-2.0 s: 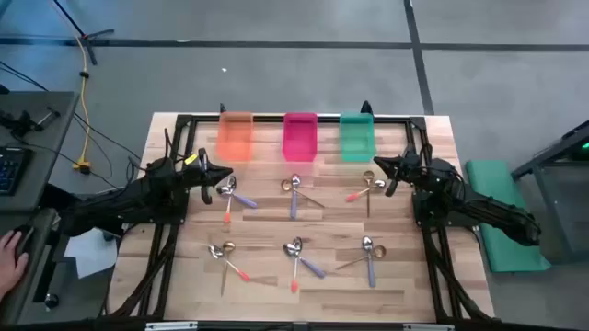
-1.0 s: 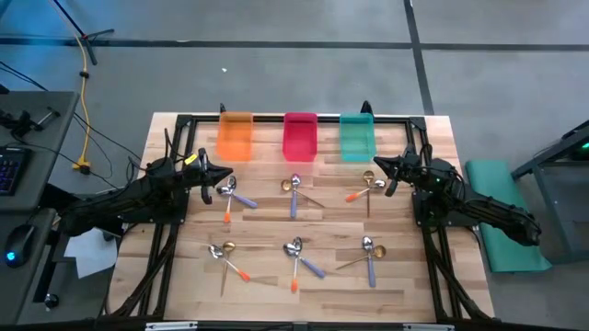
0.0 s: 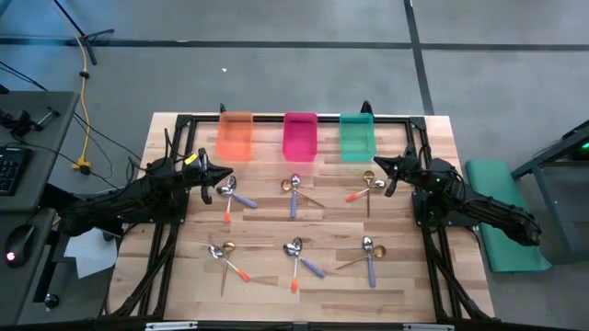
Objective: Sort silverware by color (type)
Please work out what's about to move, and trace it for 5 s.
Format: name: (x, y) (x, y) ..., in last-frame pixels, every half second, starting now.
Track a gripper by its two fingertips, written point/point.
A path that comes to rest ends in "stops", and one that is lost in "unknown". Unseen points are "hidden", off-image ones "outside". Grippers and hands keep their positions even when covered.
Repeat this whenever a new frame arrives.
gold spoon: (303, 194) (303, 194) (303, 194) (303, 194) (303, 194) (303, 194) (303, 194) (303, 192) (304, 184) (306, 171) (308, 144)
robot's right gripper: (374, 158)/(374, 158) (381, 149)/(381, 149) (367, 158)/(367, 158) (348, 171)/(348, 171) (314, 180)/(314, 180) (299, 192)/(302, 186) (301, 192)/(303, 187) (305, 188)/(306, 185) (306, 188)/(306, 188) (302, 180)/(303, 179) (308, 137)/(309, 137)

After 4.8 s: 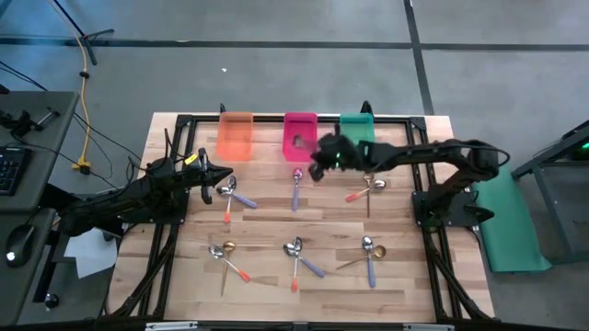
gold spoon: (311, 154) (303, 129) (325, 125) (347, 129) (356, 134) (357, 135) stops
robot's right gripper: (311, 153)/(312, 153) (299, 129)/(300, 129) (320, 122)/(320, 122) (350, 129)/(350, 129) (358, 131)/(358, 131) (355, 137)/(355, 137) (356, 138)/(357, 137) (356, 136)/(359, 134) (333, 125)/(333, 125) (314, 154)/(314, 154) (324, 202)/(324, 202)

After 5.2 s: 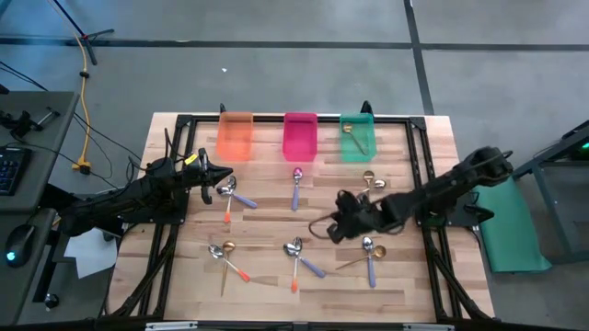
blue-handled spoon: (305, 260) (305, 260) (305, 260) (305, 260) (305, 260) (305, 259) (304, 257) (294, 235) (287, 218) stops
robot's right gripper: (330, 217)/(330, 217) (314, 246)/(314, 246) (301, 264)/(305, 257) (301, 263)/(305, 257) (304, 258)/(307, 251) (306, 253)/(306, 253) (304, 254)/(305, 253) (298, 237)/(298, 236) (276, 204)/(276, 204) (285, 216)/(284, 211) (279, 221)/(279, 213)

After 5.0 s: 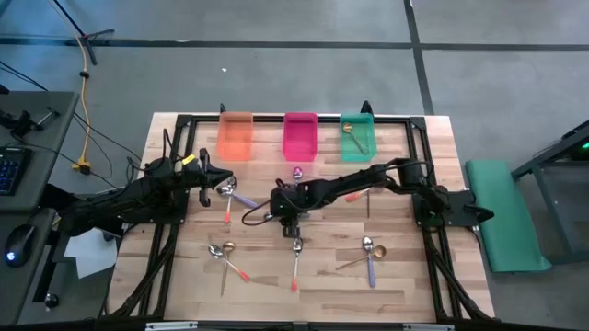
blue-handled spoon: (286, 217) (284, 217) (279, 206) (273, 195) (269, 188) (263, 184) (261, 180) (259, 158) (234, 136) stops
robot's left gripper: (233, 173)/(233, 173) (234, 175)/(234, 175) (232, 170)/(232, 170) (234, 177)/(234, 179) (242, 180)/(241, 189) (254, 178)/(253, 189) (260, 180)/(260, 184) (261, 162)/(261, 163) (242, 139)/(243, 140) (239, 134)/(240, 135) (236, 140)/(238, 141)
robot's right gripper: (279, 221)/(279, 213) (276, 218)/(276, 218) (261, 206)/(261, 206) (253, 192)/(253, 191) (253, 184)/(253, 184) (247, 181)/(247, 181) (247, 176)/(247, 176) (253, 159)/(254, 154) (277, 149)/(277, 149) (288, 154)/(288, 153) (288, 153)/(288, 153)

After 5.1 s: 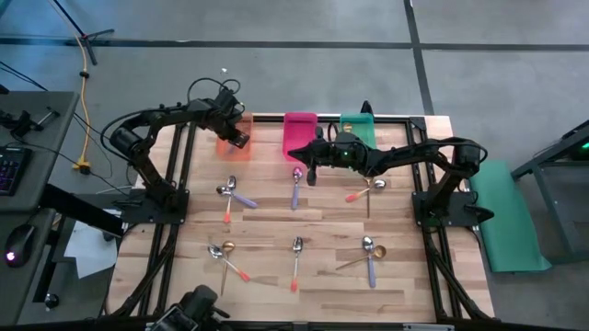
robot's left gripper: (235, 140)/(238, 141) (236, 131)/(237, 132) (243, 148)/(243, 149) (243, 167)/(243, 167) stops
robot's right gripper: (288, 153)/(288, 153) (288, 153)/(288, 153) (286, 168)/(286, 168) (277, 201)/(277, 201) (246, 241)/(247, 234) (235, 263)/(237, 255) (232, 264)/(234, 255) (234, 265)/(235, 257) (235, 278)/(235, 277) (242, 276)/(242, 275) (244, 271)/(244, 271)

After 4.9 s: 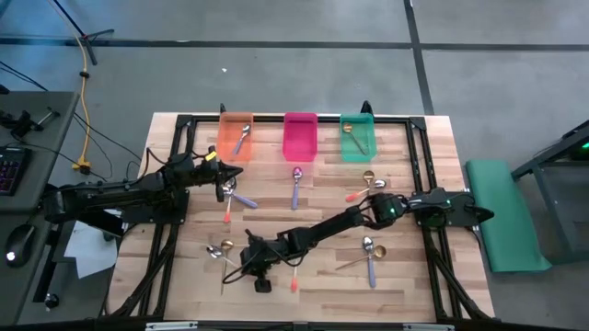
orange-handled spoon: (229, 262) (228, 259) (228, 258) (228, 257) (229, 256) (229, 252) (234, 250) (233, 253) (234, 252) (239, 246) (252, 228)
robot's right gripper: (244, 273)/(244, 273) (235, 264)/(235, 259) (233, 264)/(233, 255) (235, 262)/(235, 254) (238, 255)/(238, 254) (235, 251)/(236, 251) (244, 238)/(244, 238) (240, 253)/(240, 245) (243, 250)/(242, 246) (241, 244)/(241, 243) (264, 220)/(264, 220)

